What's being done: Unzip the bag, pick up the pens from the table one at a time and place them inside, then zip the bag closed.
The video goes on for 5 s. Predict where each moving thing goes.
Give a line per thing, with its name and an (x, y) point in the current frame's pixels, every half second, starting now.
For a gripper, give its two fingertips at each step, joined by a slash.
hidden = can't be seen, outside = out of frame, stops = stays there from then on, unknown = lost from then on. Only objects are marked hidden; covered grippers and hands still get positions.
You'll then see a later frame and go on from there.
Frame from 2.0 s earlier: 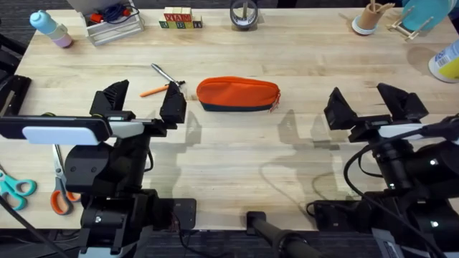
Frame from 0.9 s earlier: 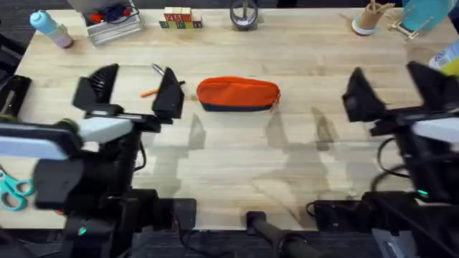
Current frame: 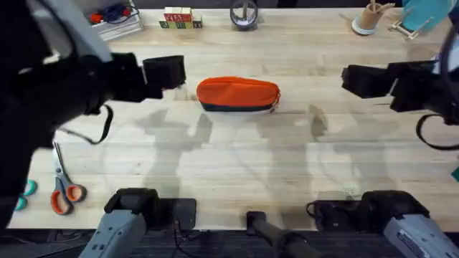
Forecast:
robot's left gripper: (129, 61)/(173, 62) (143, 60)/(183, 61) (151, 51)/(190, 62) (167, 43)/(193, 67) (181, 51)/(197, 73) (188, 59)/(199, 80) (199, 66)/(207, 90) (208, 71)/(214, 96) (209, 77)/(212, 90) (211, 83)/(211, 83) (211, 84)/(211, 84)
robot's right gripper: (348, 69)/(390, 67) (344, 71)/(384, 69) (344, 69)/(385, 68) (344, 69)/(385, 68) (344, 69)/(385, 68) (344, 69)/(385, 68) (344, 69)/(385, 68) (344, 69)/(385, 68) (344, 69)/(385, 68) (344, 69)/(385, 68) (342, 79)/(380, 79)

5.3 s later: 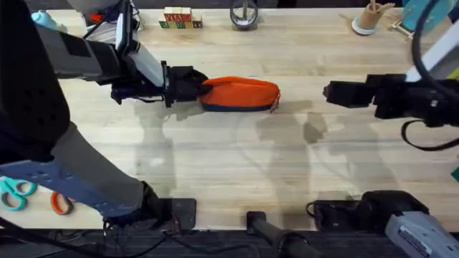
robot's right gripper: (328, 88)/(362, 89) (302, 105)/(325, 97) (293, 106)/(310, 95) (294, 99)/(309, 90) (291, 98)/(303, 90) (287, 103)/(299, 96) (286, 97)/(298, 88) (285, 95)/(295, 86) (276, 101)/(285, 90) (275, 101)/(284, 90) (272, 103)/(281, 94)

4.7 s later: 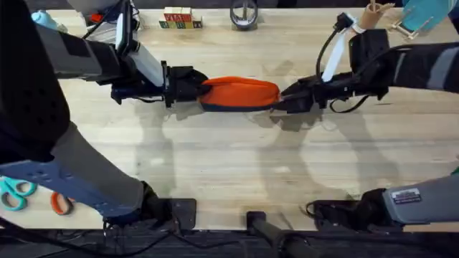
robot's right gripper: (273, 103)/(282, 92) (272, 102)/(281, 94) (273, 99)/(277, 95) (275, 97)/(276, 97) (276, 97)/(276, 97) (282, 87)/(282, 87) (288, 81)/(288, 81) (289, 81)/(289, 81) (295, 85)/(295, 85) (290, 90)/(301, 81) (292, 94)/(302, 73)

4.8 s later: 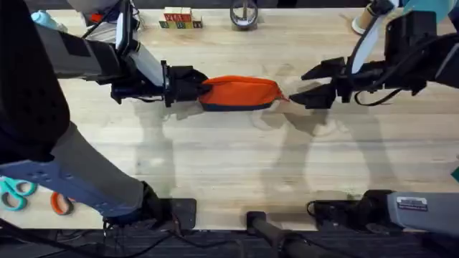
robot's right gripper: (292, 94)/(302, 77) (291, 97)/(300, 75) (289, 100)/(297, 78) (286, 99)/(294, 77) (280, 101)/(285, 80) (277, 105)/(281, 85) (277, 102)/(281, 86) (279, 93)/(279, 93) (282, 88)/(282, 88) (284, 76)/(284, 76) (274, 77)/(274, 77)

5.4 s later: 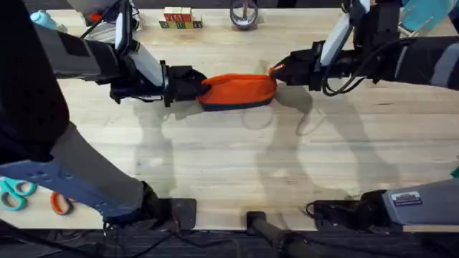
robot's right gripper: (272, 70)/(272, 70) (265, 69)/(265, 69) (252, 75)/(252, 75) (238, 78)/(238, 77) (225, 80)/(225, 80) (221, 78)/(221, 78) (210, 75)/(210, 75) (208, 75)/(208, 75) (204, 76)/(204, 76) (203, 81)/(204, 72) (208, 75)/(217, 42)

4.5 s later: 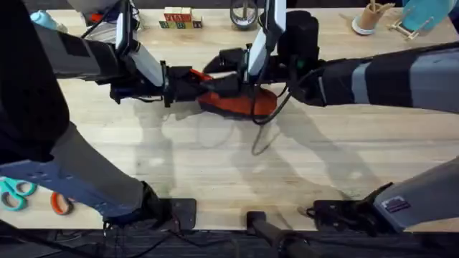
robot's left gripper: (210, 84)/(210, 84) (210, 84)/(210, 84) (208, 76)/(212, 92) (207, 72)/(213, 97) (194, 70)/(202, 94) (181, 68)/(193, 96) (163, 70)/(186, 81) (162, 74)/(186, 82) stops
robot's right gripper: (203, 81)/(204, 72) (208, 75)/(217, 42) (219, 73)/(230, 46) (237, 58)/(250, 30) (257, 50)/(274, 25) (272, 64)/(289, 45) (283, 89)/(302, 66) (296, 81)/(306, 67) (301, 75)/(301, 74) (288, 82)/(288, 82) (275, 86)/(275, 86)

